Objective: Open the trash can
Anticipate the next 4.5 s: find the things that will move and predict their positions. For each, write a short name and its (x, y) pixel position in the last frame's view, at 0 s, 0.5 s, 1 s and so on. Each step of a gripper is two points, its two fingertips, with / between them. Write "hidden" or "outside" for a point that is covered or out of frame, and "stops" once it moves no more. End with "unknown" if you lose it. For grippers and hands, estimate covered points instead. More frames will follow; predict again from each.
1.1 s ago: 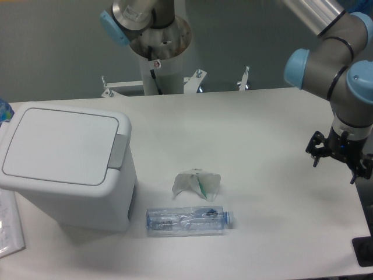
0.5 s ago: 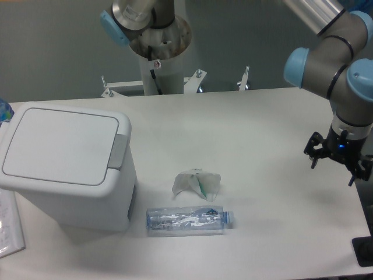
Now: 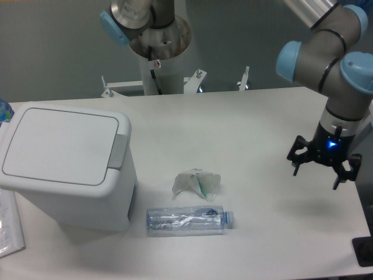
white trash can lid: (60, 146) (60, 146) (60, 146) (60, 146) (60, 146) (57, 144) (35, 131) (12, 118) stops
gripper: (333, 187)/(296, 174) (284, 203)/(246, 191) (247, 199)/(207, 188) (193, 182)/(151, 166) (160, 170)/(119, 152) (159, 173)/(119, 156) (159, 174)/(119, 157) (167, 176)/(125, 158) (241, 183)/(200, 169) (304, 188)/(264, 175)

